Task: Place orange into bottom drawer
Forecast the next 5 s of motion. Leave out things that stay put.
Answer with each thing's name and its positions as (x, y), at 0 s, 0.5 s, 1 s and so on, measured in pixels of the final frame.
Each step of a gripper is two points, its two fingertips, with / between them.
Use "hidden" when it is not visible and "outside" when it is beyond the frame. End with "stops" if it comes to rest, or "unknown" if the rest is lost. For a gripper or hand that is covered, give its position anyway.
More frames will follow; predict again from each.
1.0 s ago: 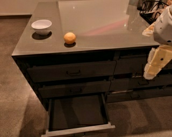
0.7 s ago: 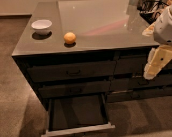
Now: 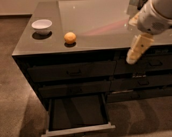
orange: (70, 38) (70, 38) (70, 38) (70, 38) (70, 38) (70, 38) (70, 38) (68, 39) (66, 36) (77, 34) (99, 46)
robot gripper: (130, 62)/(130, 23) (110, 44)/(112, 11) (92, 33)/(99, 6) (92, 34)/(98, 8) (83, 41)/(90, 18) (75, 43)/(84, 23) (67, 45)/(79, 28) (64, 44)/(71, 33) (61, 41)/(67, 32) (72, 40)/(77, 30) (94, 54)/(98, 40)

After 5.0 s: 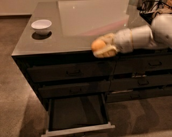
orange: (99, 46) (100, 57) (101, 68) (102, 78) (101, 86) (99, 94) (97, 99) (95, 101) (92, 102) (91, 106) (91, 108)
robot gripper: (94, 54)/(98, 40) (96, 64)/(99, 51) (97, 74)/(100, 63) (98, 83)/(100, 73) (97, 91)/(100, 81) (96, 99)/(98, 89) (94, 104)/(96, 94) (93, 106)/(94, 96) (90, 107)/(91, 98) (90, 111)/(90, 102) (90, 113)/(89, 104)

